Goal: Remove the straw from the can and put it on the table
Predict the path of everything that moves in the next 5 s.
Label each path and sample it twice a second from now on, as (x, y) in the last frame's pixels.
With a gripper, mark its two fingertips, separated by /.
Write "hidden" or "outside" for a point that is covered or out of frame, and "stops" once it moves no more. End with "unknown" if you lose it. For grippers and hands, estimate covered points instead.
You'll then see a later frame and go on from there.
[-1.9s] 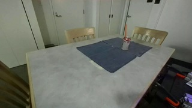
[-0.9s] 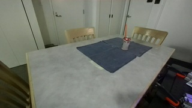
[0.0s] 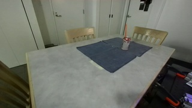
gripper: (145, 11)/(141, 10) (139, 12)/(137, 11) (139, 11)/(137, 9) (139, 11)/(137, 9) (138, 11)/(136, 10) (133, 17)/(131, 17) (130, 21)/(126, 22) (128, 26)/(125, 26) (130, 27)/(126, 27) (128, 29)/(126, 29) (127, 29)/(127, 29)

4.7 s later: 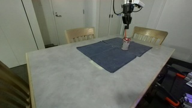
gripper: (127, 29)/(126, 29) (127, 29)/(127, 29) (128, 28)/(128, 28) (131, 24)/(130, 24) (132, 24)/(128, 24) (129, 24)/(125, 24) (128, 26)/(123, 26) (127, 29)/(123, 29) (126, 29)/(125, 29) (126, 29)/(126, 29) (128, 27)/(127, 27)

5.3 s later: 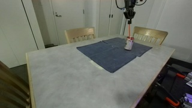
orange straw: (130, 33) (134, 30) (135, 27) (136, 26) (137, 22) (138, 18) (134, 17) (127, 20) (122, 29) (117, 37) (112, 41)
silver and red soda can: (129, 43) (131, 44) (133, 45) stops
gripper: (130, 24)/(129, 24) (134, 20)/(133, 21) (135, 18)/(134, 18) (135, 16)/(135, 16) (137, 12)/(136, 12) (138, 7)/(137, 7) (136, 5)/(135, 5) (127, 6)/(127, 5) (127, 11)/(127, 10) (118, 25)/(118, 24) (112, 31)/(112, 31)

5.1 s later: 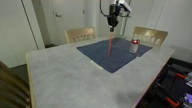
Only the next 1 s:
orange straw: (110, 42) (108, 49) (108, 49)
gripper: (112, 32)/(112, 32) (114, 31)/(112, 31) (117, 23)/(112, 23)

